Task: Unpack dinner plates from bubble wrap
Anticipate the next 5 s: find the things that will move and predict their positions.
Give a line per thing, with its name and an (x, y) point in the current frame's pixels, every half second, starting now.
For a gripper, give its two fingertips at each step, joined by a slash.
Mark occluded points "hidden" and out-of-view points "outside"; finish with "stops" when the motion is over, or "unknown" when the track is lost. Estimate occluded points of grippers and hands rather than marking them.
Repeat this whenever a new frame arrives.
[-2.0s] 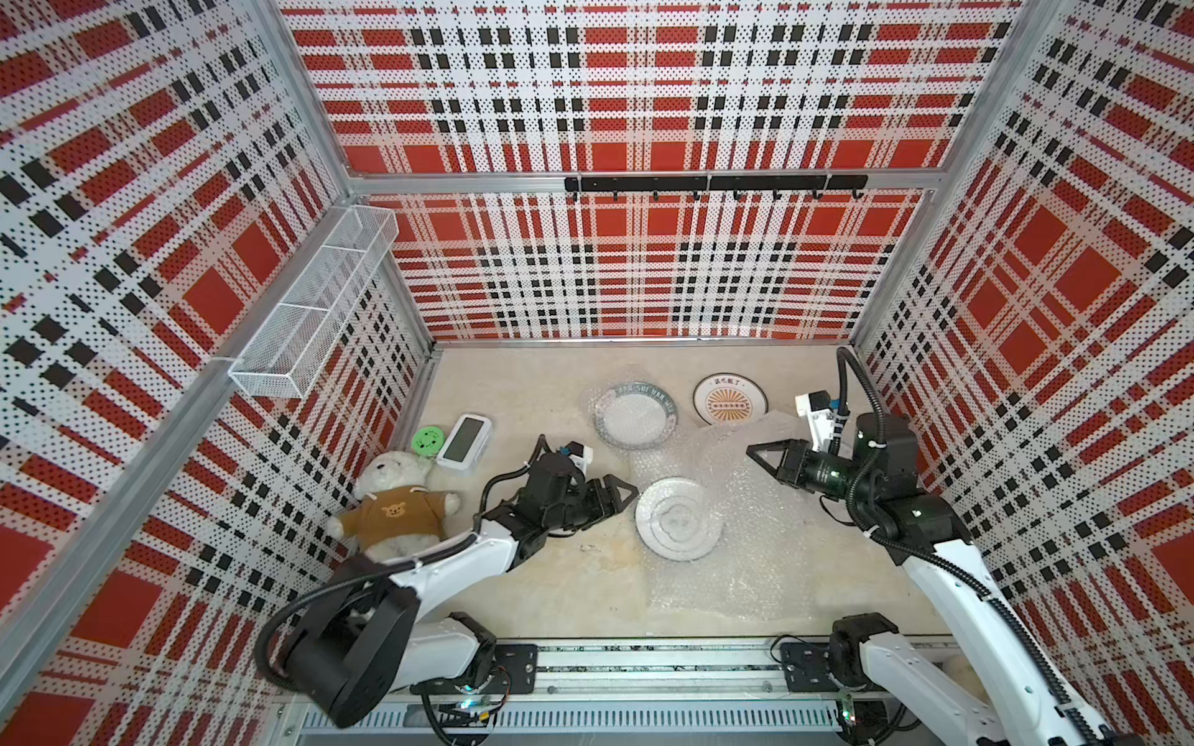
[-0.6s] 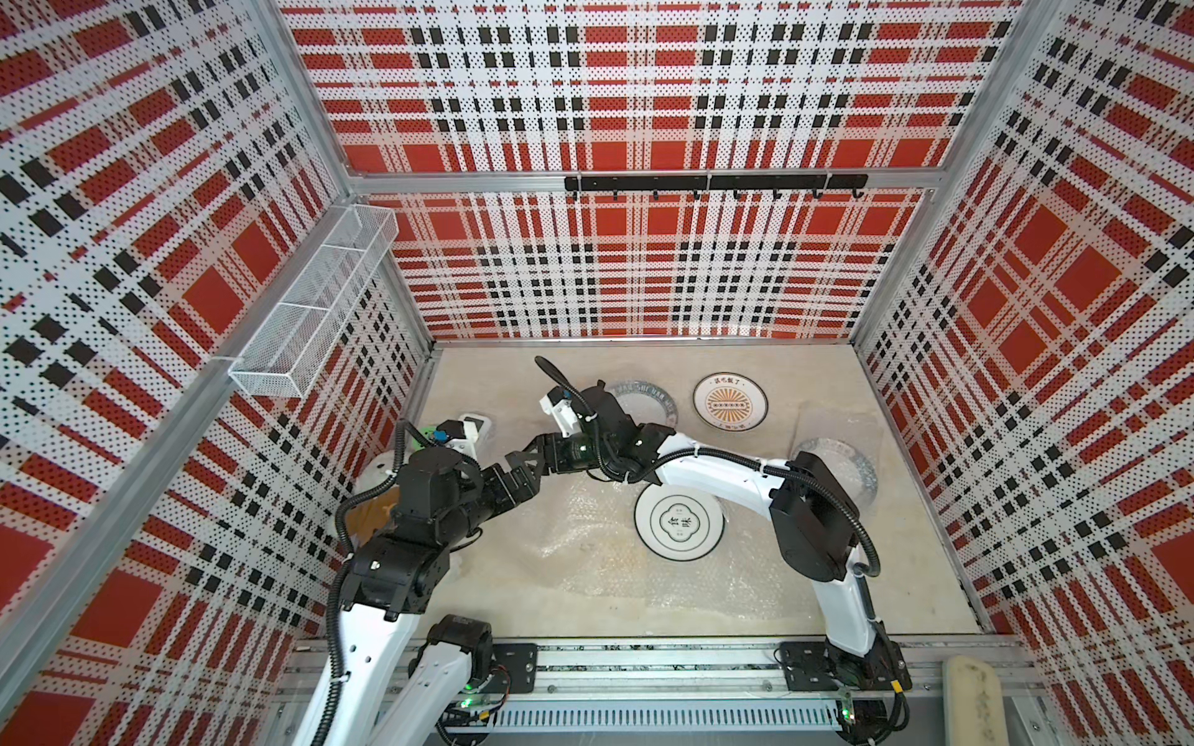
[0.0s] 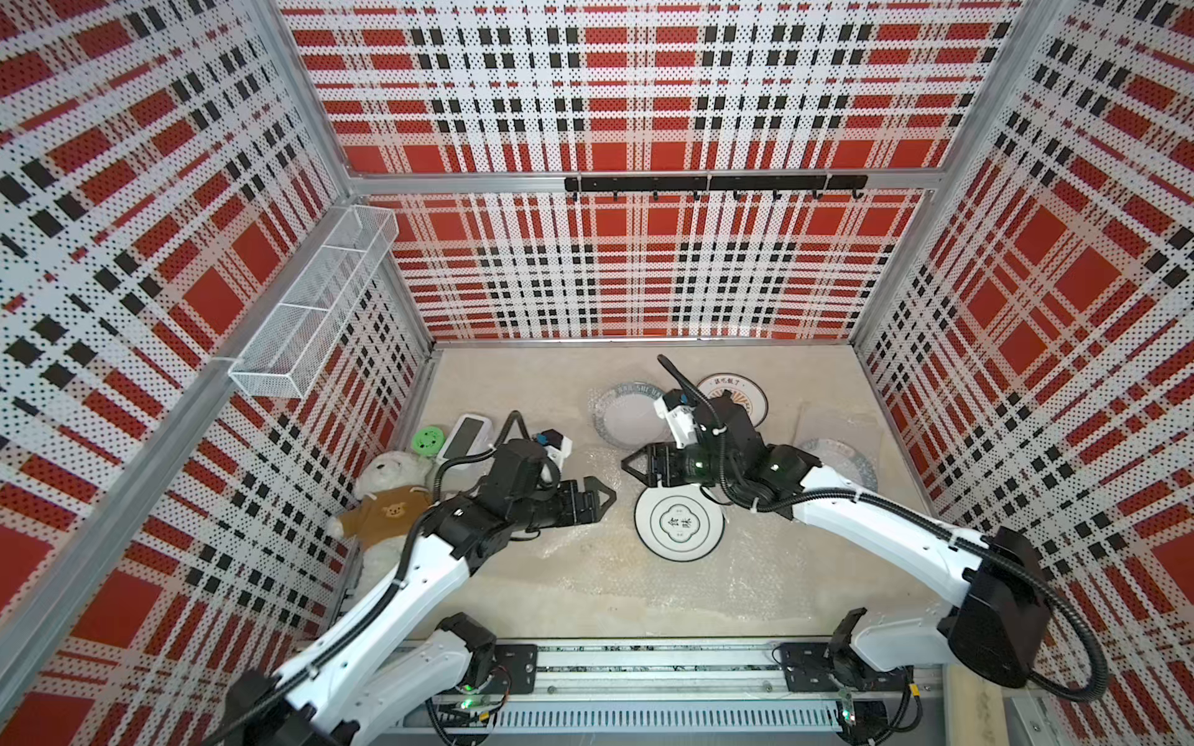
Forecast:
white plate with thin dark rim: (679, 518) (679, 518) (679, 518) (682, 517) (683, 513) (672, 495) (667, 484) (668, 481) (675, 472) (701, 437) (718, 413)
robot's left gripper: (577, 502)/(615, 496) (619, 529)/(647, 524) (634, 526)/(647, 522) (638, 520)/(643, 518) (641, 517)/(644, 515) (629, 502)/(632, 500) (625, 491)/(627, 489) (627, 489)/(629, 487) (627, 490)/(634, 483) (607, 481)/(630, 463) (598, 476)/(623, 463)
robot's right gripper: (624, 464)/(648, 463) (681, 512)/(704, 518) (693, 511)/(716, 518) (698, 507)/(721, 515) (706, 503)/(730, 512) (711, 495)/(738, 506) (706, 484)/(719, 491) (704, 484)/(707, 486) (705, 484)/(707, 484) (713, 475)/(715, 476) (766, 404)/(767, 405)

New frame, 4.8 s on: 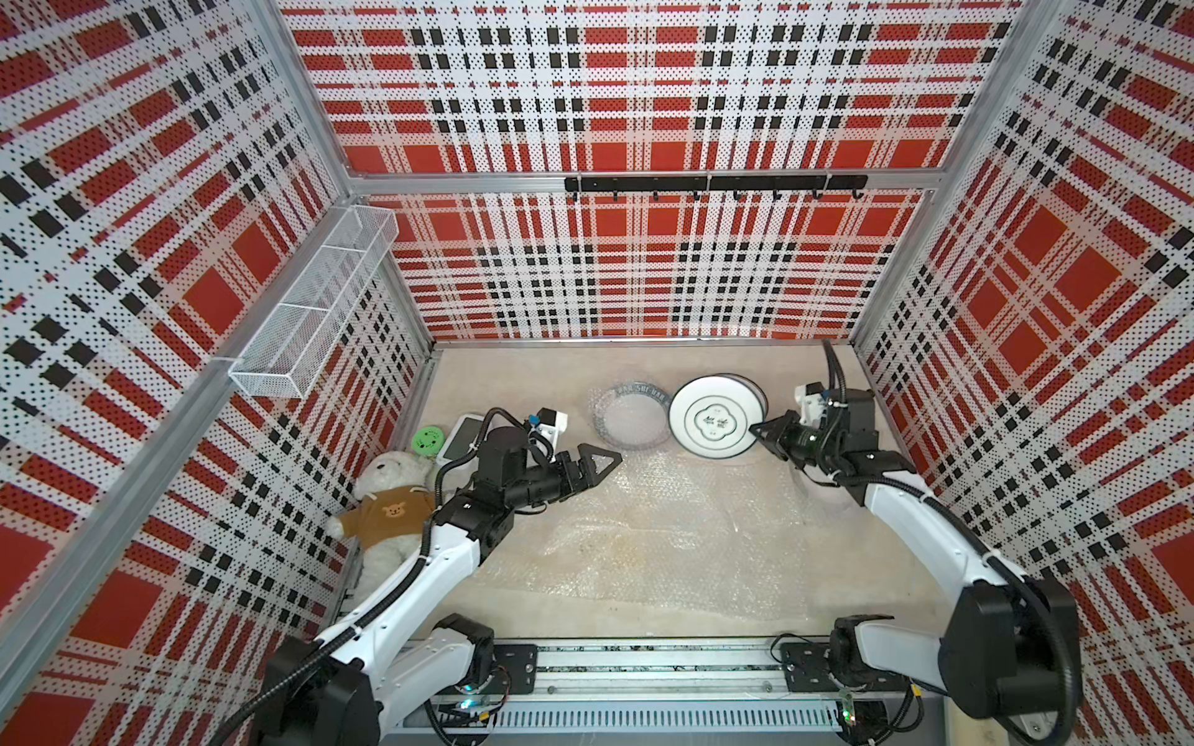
robot's left gripper: (595, 471)/(620, 458) (600, 479)/(625, 467) (600, 479)/(625, 468) (599, 479)/(624, 467) (598, 480)/(622, 466) (585, 481)/(610, 464) (546, 501)/(579, 480) (483, 491)/(517, 456) (472, 487)/(512, 460) (465, 489)/(506, 465) (498, 483)/(509, 478)
robot's right gripper: (751, 427)/(752, 428) (760, 400)/(761, 401) (754, 408)/(755, 410) (755, 406)/(756, 408) (756, 404)/(757, 407) (753, 399)/(761, 412) (755, 389)/(771, 411) (752, 377)/(775, 400) (737, 432)/(756, 451) (733, 445)/(750, 465) (733, 443)/(749, 463)

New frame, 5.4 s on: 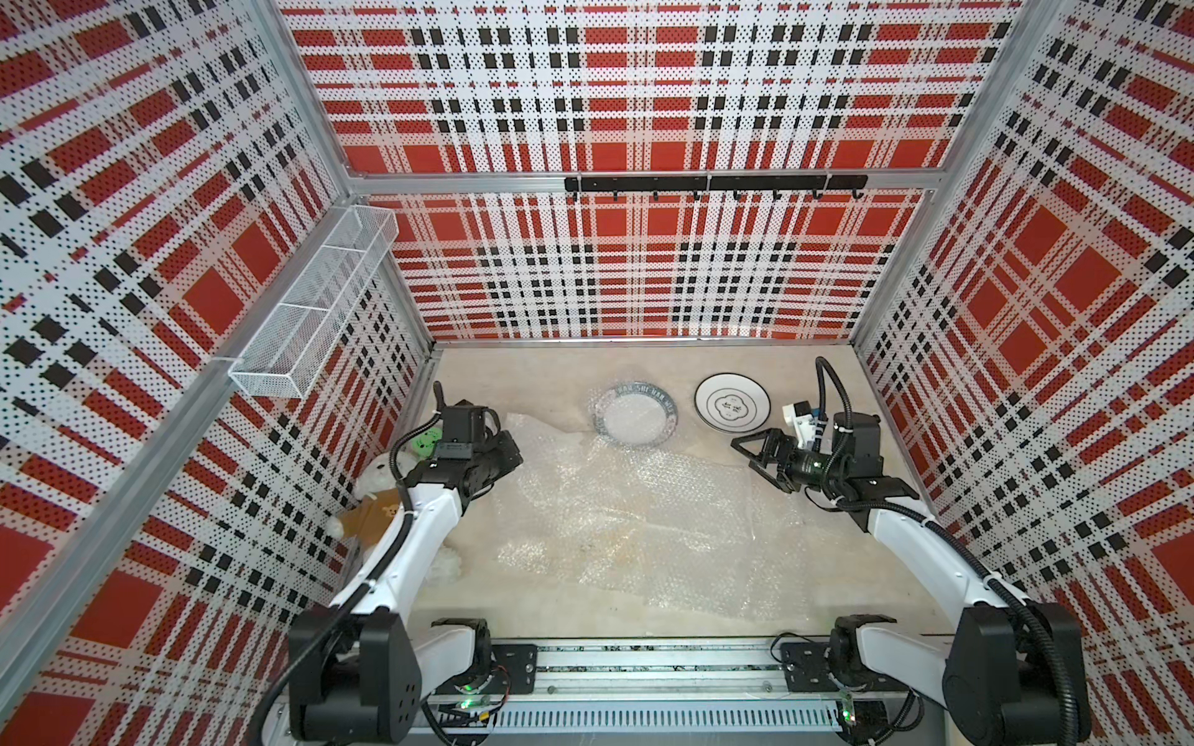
clear bubble wrap sheet: (645, 520) (694, 522) (705, 539) stops
bubble-wrapped plate with grey-green rim: (634, 416) (634, 416) (634, 416) (634, 416) (634, 416) (634, 416) (634, 416) (634, 416) (634, 416) (636, 413) (617, 387)
robot's left gripper: (512, 454)/(514, 452) (641, 446)/(643, 446) (734, 534)/(743, 537) (745, 527)/(788, 535) (647, 513)/(684, 510) (651, 556)/(689, 556) (589, 465)/(622, 448) (592, 458)/(616, 435) (605, 441)/(621, 425) (605, 435)/(610, 429) (583, 411)/(585, 407)
robot's right gripper: (733, 443)/(749, 463) (752, 413)/(770, 436) (767, 417)/(791, 440) (764, 431)/(789, 453) (695, 458)/(721, 473) (692, 478)/(719, 497) (696, 433)/(728, 442) (670, 488)/(703, 499) (671, 492)/(704, 503) (690, 444)/(723, 448) (709, 455)/(747, 458)

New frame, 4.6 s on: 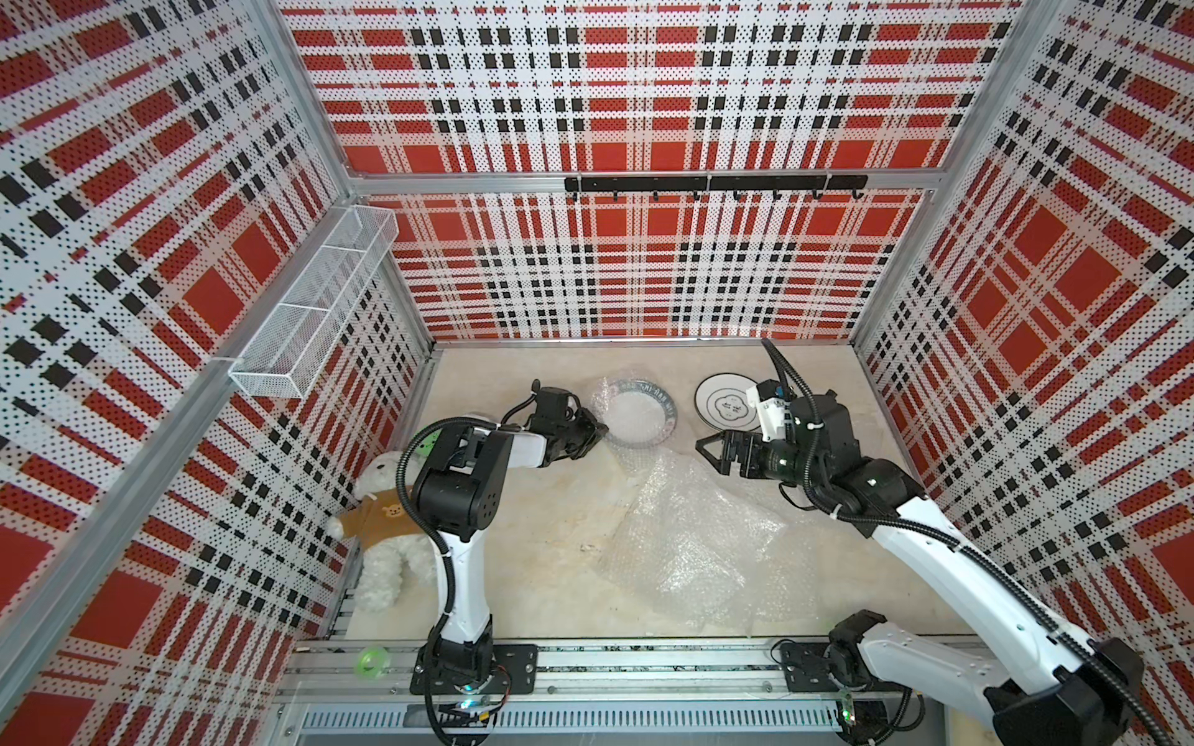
bubble-wrapped plate with grey-green rim: (636, 412) (612, 380) (669, 463) (694, 512) (692, 507) (687, 495) (690, 482) (689, 485) (701, 480) (743, 459) (733, 448)
robot's left gripper: (605, 431)/(607, 428) (581, 404)/(582, 401) (637, 484)/(640, 482) (651, 507)/(654, 505) (647, 512)/(650, 510) (647, 498)/(649, 495) (650, 493)/(652, 491) (649, 493)/(651, 491) (638, 484)/(655, 470) (593, 478)/(622, 462) (616, 423)/(645, 402)
robot's right gripper: (697, 445)/(732, 449) (716, 446)/(753, 452) (736, 433)/(772, 442) (739, 463)/(775, 473) (728, 485)/(762, 498) (722, 487)/(750, 500) (721, 482)/(733, 488) (726, 480)/(728, 481) (735, 476)/(737, 477) (792, 459)/(796, 460) (769, 433)/(772, 432)

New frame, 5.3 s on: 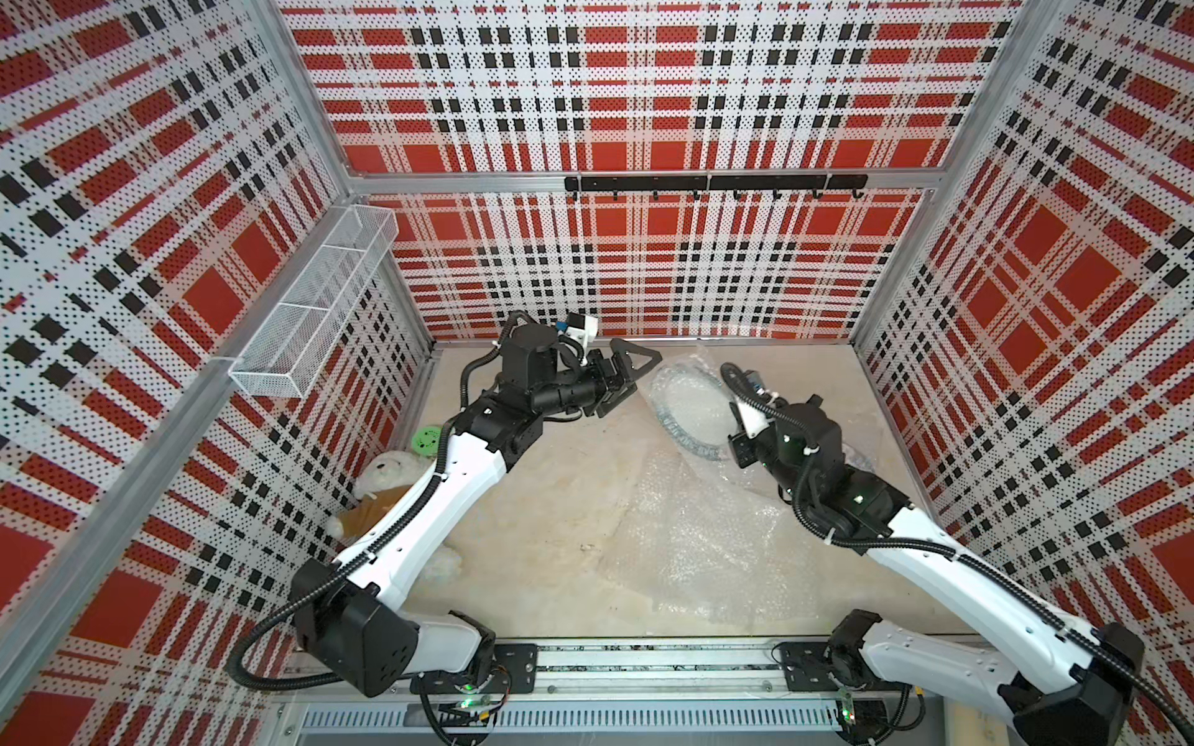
bubble-wrapped plate with grey-green rim: (700, 410) (696, 414) (696, 420) (696, 420) (696, 421) (688, 430) (706, 469) (726, 496) (702, 506) (693, 511) (684, 515)
robot's left gripper: (638, 386)/(661, 357) (653, 407)/(676, 371) (668, 394)/(674, 381) (668, 398)/(674, 384) (670, 396)/(672, 392) (657, 402)/(659, 398) (698, 478)/(700, 476) (709, 487)/(709, 484) (679, 505)/(683, 499) (643, 512)/(656, 494) (595, 498)/(622, 481)
robot's right gripper: (729, 405)/(732, 403) (699, 402)/(701, 400) (693, 407)/(696, 405) (693, 408)/(695, 406) (690, 411)/(693, 408) (694, 419)/(747, 384) (772, 395)/(830, 396) (756, 438)/(806, 442) (747, 461)/(794, 465) (737, 476)/(782, 481) (723, 490)/(763, 490)

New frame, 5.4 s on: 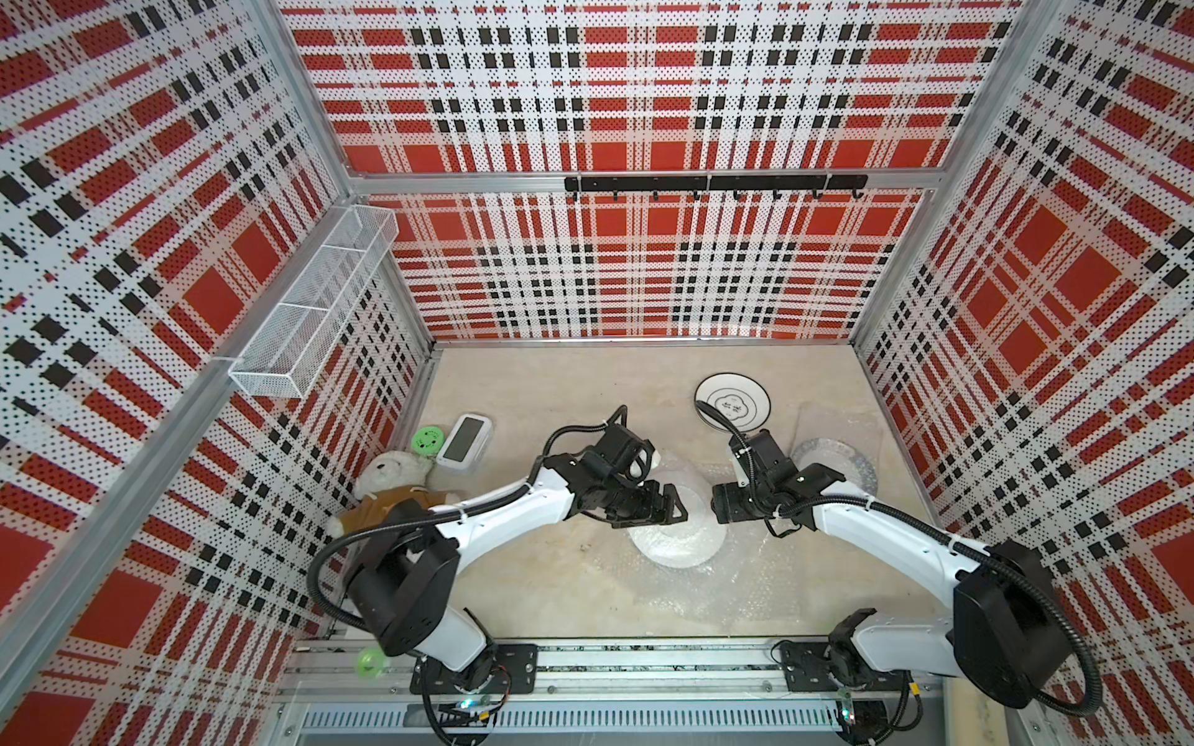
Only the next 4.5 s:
robot's left gripper: (650, 520)/(686, 517) (662, 519)/(698, 514) (661, 520)/(697, 515) (657, 520)/(693, 517) (655, 518)/(690, 515) (658, 521)/(692, 516) (642, 528)/(675, 520) (623, 550)/(654, 536) (632, 547)/(660, 531) (640, 544)/(659, 529)
robot's right gripper: (712, 505)/(748, 501) (714, 508)/(738, 504) (724, 505)/(724, 505) (729, 499)/(730, 499) (732, 498)/(741, 500) (712, 484)/(731, 483) (706, 486)/(729, 489) (696, 465)/(728, 470) (687, 499)/(717, 503) (683, 495)/(713, 499)

